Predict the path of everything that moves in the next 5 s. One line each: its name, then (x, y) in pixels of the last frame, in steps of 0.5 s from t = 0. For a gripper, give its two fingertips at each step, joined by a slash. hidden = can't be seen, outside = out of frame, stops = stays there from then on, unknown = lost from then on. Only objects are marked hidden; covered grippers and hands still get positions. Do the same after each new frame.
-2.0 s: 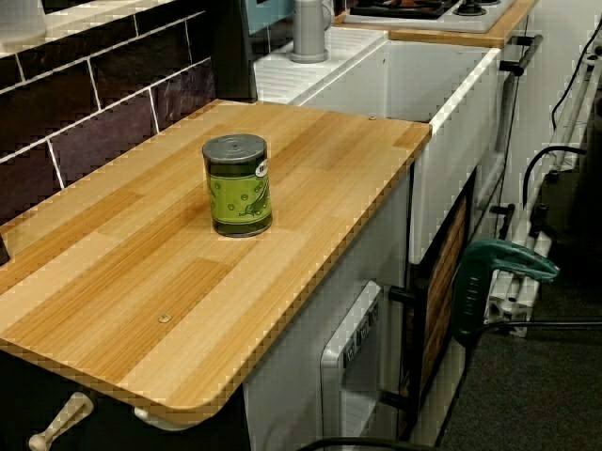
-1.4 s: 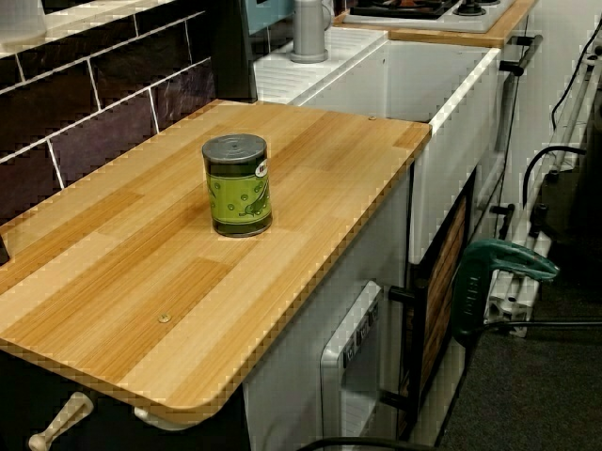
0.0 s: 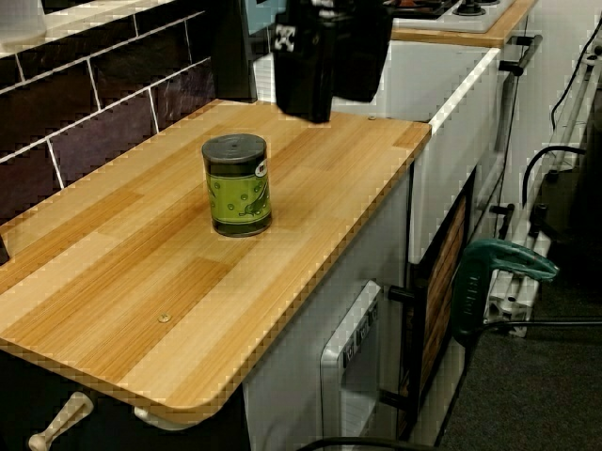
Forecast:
green can of peas: (238, 185) (238, 185) (238, 185) (238, 185) (238, 185) (207, 180) (186, 176) (178, 173) (169, 170) stops
black robot gripper: (306, 117)/(351, 98) (285, 146)/(332, 124) (275, 169)/(320, 145) (267, 189)/(310, 166) (259, 210)/(299, 187) (215, 195)/(257, 171) (188, 183)/(231, 158) (186, 176)/(229, 147) (185, 168)/(228, 137) (87, 189)/(130, 165) (23, 207)/(77, 181)

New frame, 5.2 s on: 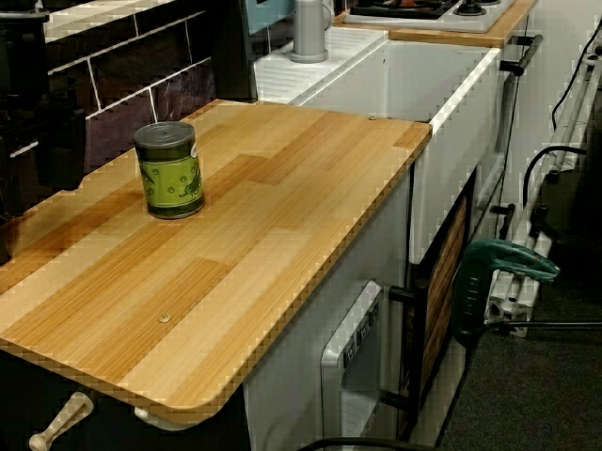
green can of peas: (169, 170) (179, 165) (190, 160) (207, 151) (230, 140) (252, 129) (268, 119) (275, 113) stops
black robot gripper: (2, 214)/(60, 186) (44, 212)/(96, 185) (86, 210)/(132, 184) (126, 193)/(168, 169) (165, 167)/(203, 144) (202, 144)/(237, 122) (231, 134)/(265, 113) (256, 123)/(290, 104) (278, 112)/(313, 94) (270, 78)/(303, 62) (256, 61)/(288, 46)

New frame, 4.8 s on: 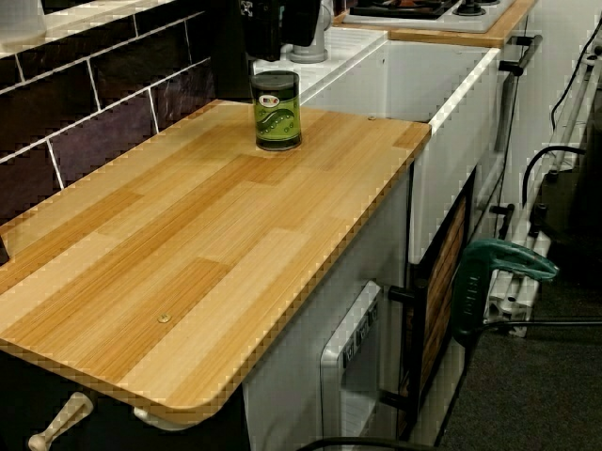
green can of peas: (277, 111) (277, 111) (277, 111) (278, 111) (285, 115) (295, 120) (320, 128) (335, 132) (344, 135) (351, 137) (351, 137)
black robot gripper: (264, 58)/(296, 43) (244, 65)/(275, 50) (233, 78)/(263, 62) (233, 97)/(263, 82) (243, 112)/(274, 95) (258, 125)/(289, 106) (282, 133)/(313, 113) (290, 129)/(321, 109) (287, 117)/(318, 98) (288, 102)/(319, 83) (303, 71)/(336, 54)

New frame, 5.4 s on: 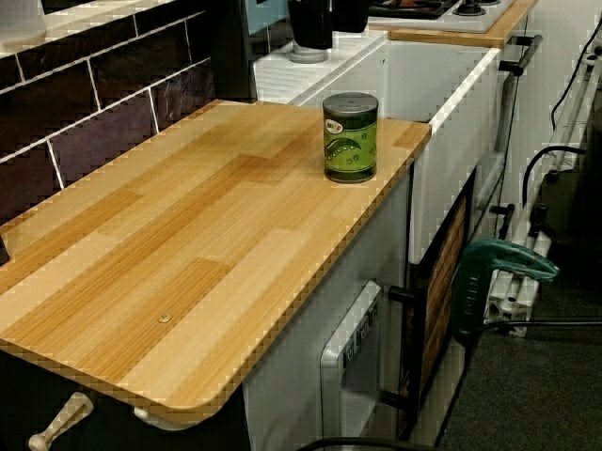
green can of peas: (351, 137) (351, 137) (351, 137) (347, 136) (330, 132) (299, 129) (274, 128) stops
black robot gripper: (314, 47)/(349, 31) (350, 79)/(384, 62) (375, 111)/(408, 93) (375, 135)/(408, 116) (343, 134)/(375, 116) (305, 126)/(337, 109) (285, 114)/(317, 97) (300, 100)/(332, 85) (315, 86)/(346, 73) (322, 78)/(352, 67) (296, 93)/(326, 82)

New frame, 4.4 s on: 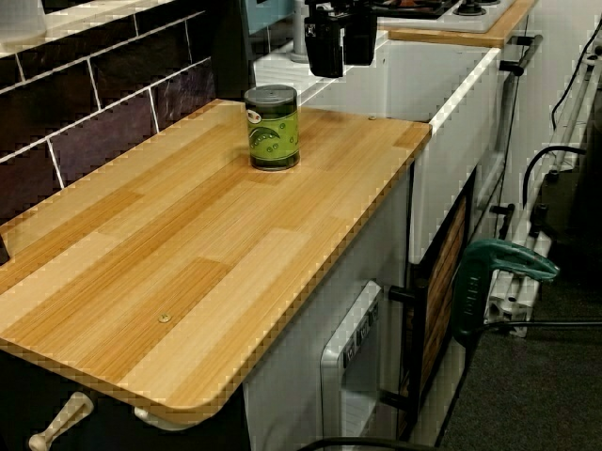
green can of peas: (273, 128) (273, 128) (270, 131) (264, 138) (261, 144) (260, 151) (258, 157) (251, 163) (241, 169) (234, 173) (226, 177)
black robot gripper: (327, 75)/(357, 64) (301, 90)/(331, 79) (279, 104)/(310, 91) (264, 116)/(298, 101) (270, 123)/(305, 106) (282, 129)/(316, 111) (294, 135)/(327, 116) (292, 140)/(325, 121) (281, 146)/(313, 125) (286, 140)/(319, 121) (281, 140)/(315, 122)

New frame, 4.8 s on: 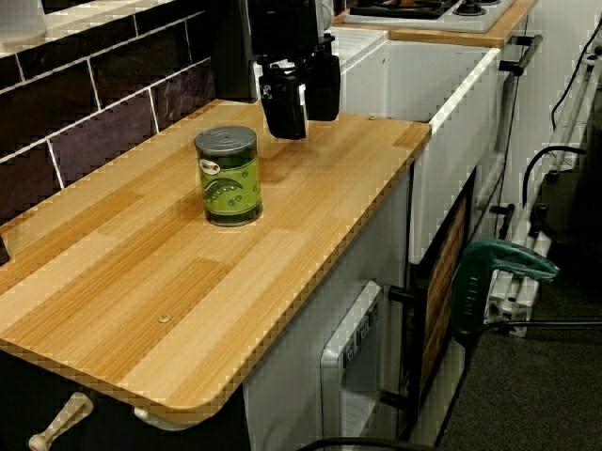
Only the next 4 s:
green can of peas: (229, 176) (222, 180) (214, 185) (206, 189) (198, 199) (191, 210) (184, 221) (181, 225) (181, 225)
black robot gripper: (289, 137)/(322, 119) (270, 144)/(304, 125) (251, 151)/(287, 130) (232, 157)/(270, 136) (227, 156)/(265, 132) (224, 152)/(265, 126) (222, 148)/(264, 120) (212, 143)/(258, 115) (202, 139)/(252, 112)

